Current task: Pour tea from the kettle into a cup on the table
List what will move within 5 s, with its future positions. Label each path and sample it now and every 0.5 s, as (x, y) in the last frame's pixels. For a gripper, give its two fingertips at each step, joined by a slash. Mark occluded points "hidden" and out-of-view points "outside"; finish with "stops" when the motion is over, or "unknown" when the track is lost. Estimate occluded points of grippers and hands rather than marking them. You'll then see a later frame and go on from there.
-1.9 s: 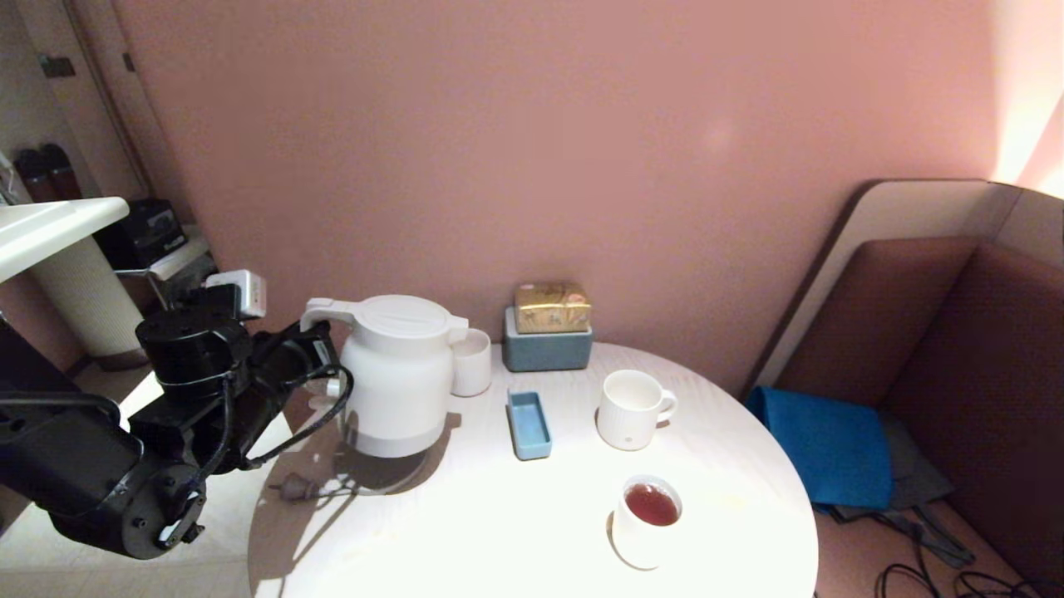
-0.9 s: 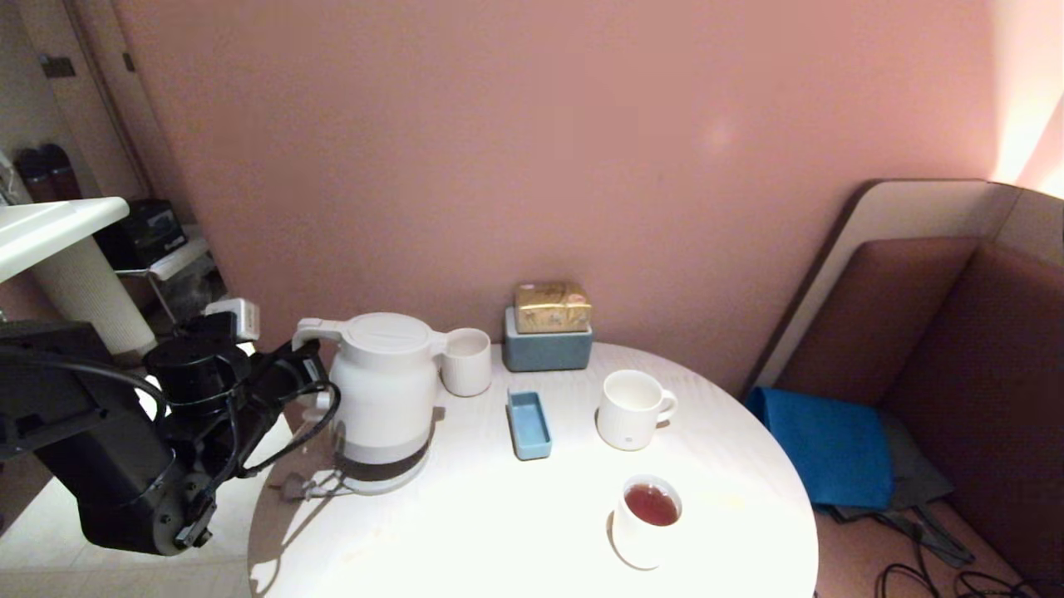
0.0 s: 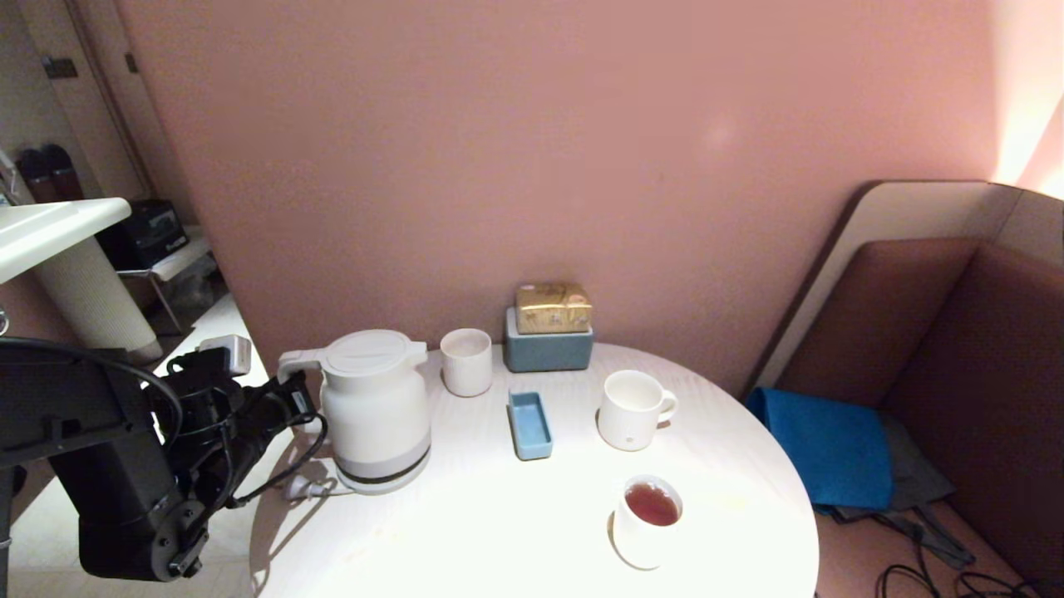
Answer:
robot's left gripper: (298, 370)/(309, 368) (292, 378)/(305, 376) (294, 374)/(306, 372) (301, 358)/(313, 357) (295, 362)/(307, 360) (289, 378)/(302, 376) (293, 379)/(306, 378) (293, 380)/(305, 379) (291, 384)/(306, 383) (270, 386)/(322, 385) (254, 400)/(321, 397)

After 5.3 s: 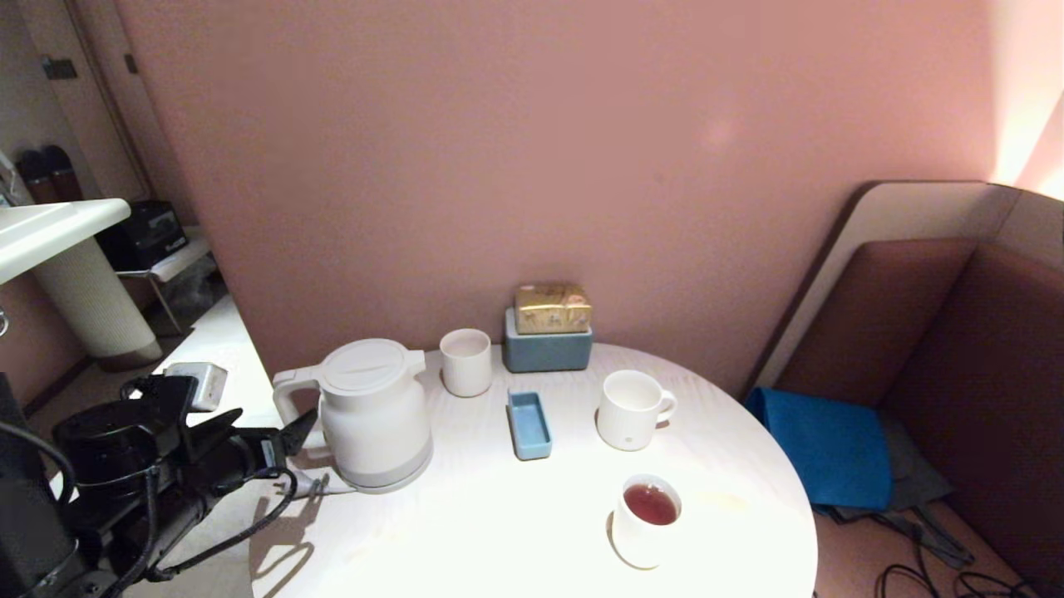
robot's left gripper: (240, 399)/(315, 398) (196, 414)/(286, 414) (141, 404)/(246, 404) (52, 441)/(176, 456) outside/(58, 559) outside outside outside outside outside outside

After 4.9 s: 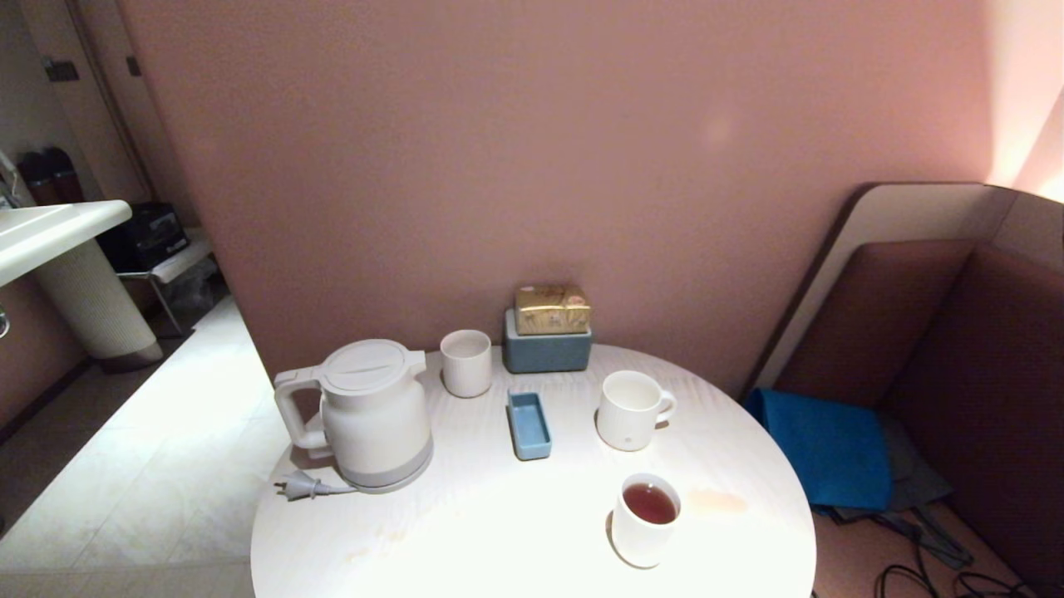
white electric kettle: (369, 415) (369, 415) (369, 415) (369, 415) (369, 415) (365, 411) (348, 397) (328, 387) (307, 377) stops
white cup of tea: (647, 520) (647, 520) (647, 520) (647, 520) (647, 520) (649, 518) (659, 518) (673, 523) (688, 529) stops

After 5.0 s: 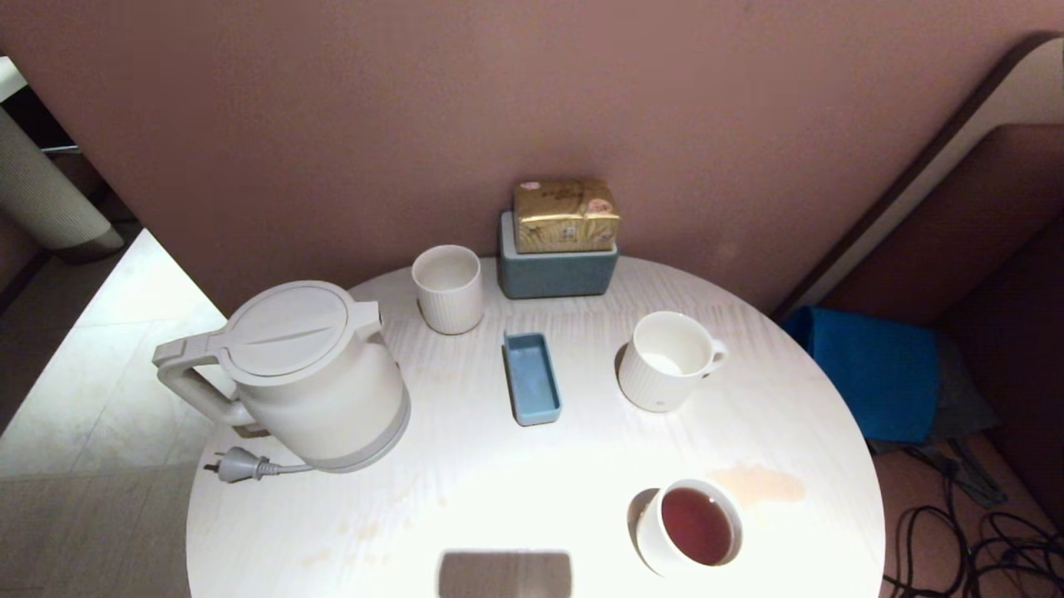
robot's right gripper: outside outside (901, 494)/(902, 491) (835, 596)/(836, 594) outside (788, 578)/(788, 575) (771, 578)/(772, 575) outside/(768, 545) (725, 590)/(740, 510) outside/(714, 506) (679, 586)/(696, 490)

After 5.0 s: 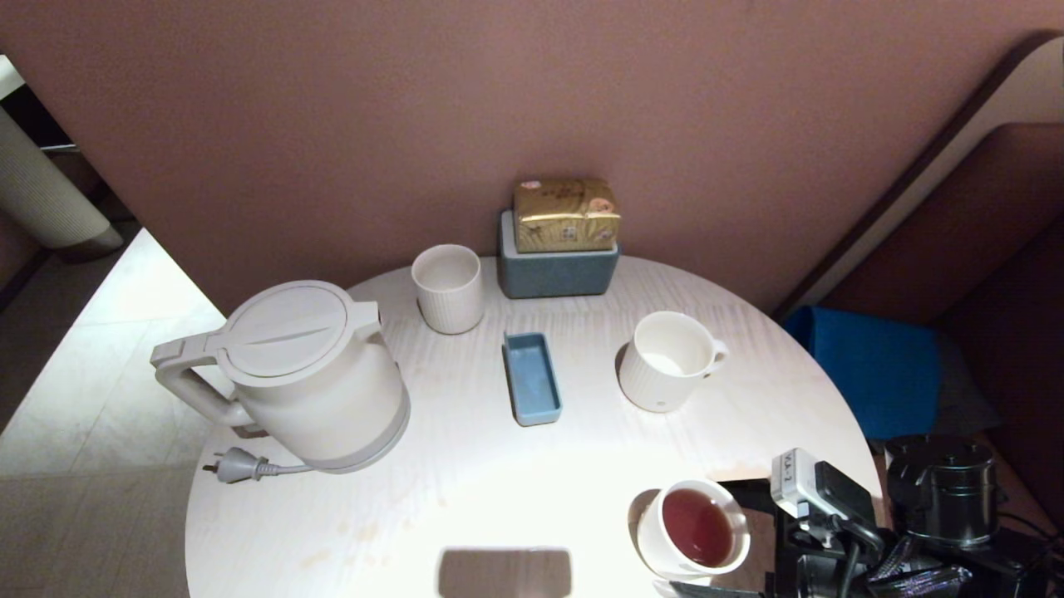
robot's right gripper: (679, 586)/(696, 490) (661, 586)/(677, 490) (655, 573)/(673, 480) (652, 571)/(669, 487) (656, 573)/(671, 491) (658, 582)/(675, 489) outside/(685, 509) outside/(684, 508) (658, 585)/(677, 487) stops

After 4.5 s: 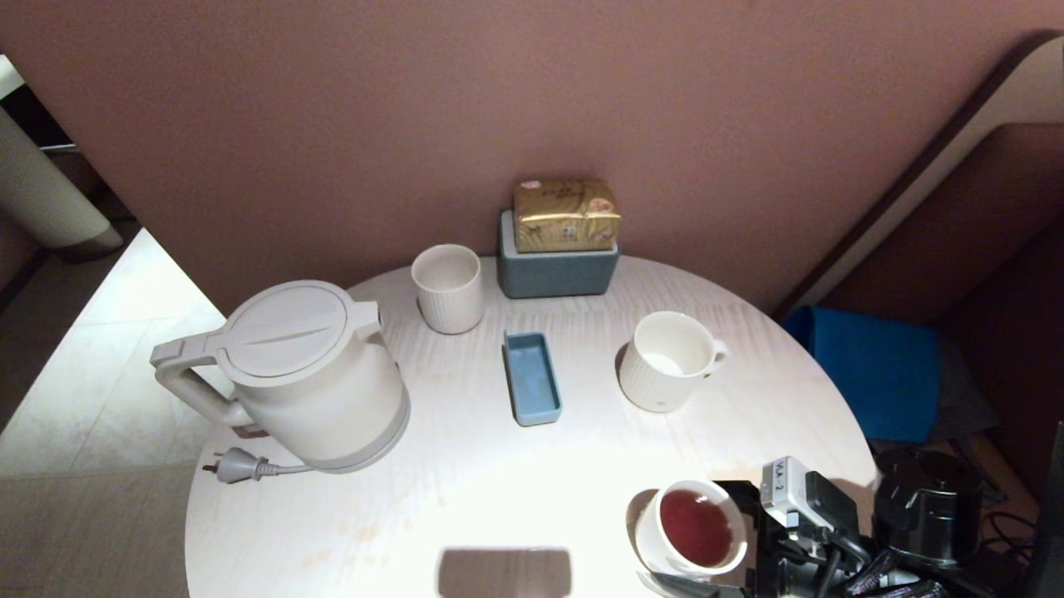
white cup of tea: (690, 530) (690, 525) (690, 520) (690, 518) (693, 519) (702, 510) (712, 487) (744, 463) (788, 437) (807, 411) (811, 387)
robot's right gripper: (661, 577)/(678, 489) (660, 581)/(679, 486) (661, 570)/(678, 491) (662, 561)/(675, 495) (664, 563)/(678, 497) (669, 559)/(683, 491) (676, 522)/(700, 462) (701, 498)/(730, 450) (747, 458)/(783, 424) (767, 427)/(806, 401) (766, 396)/(806, 373)

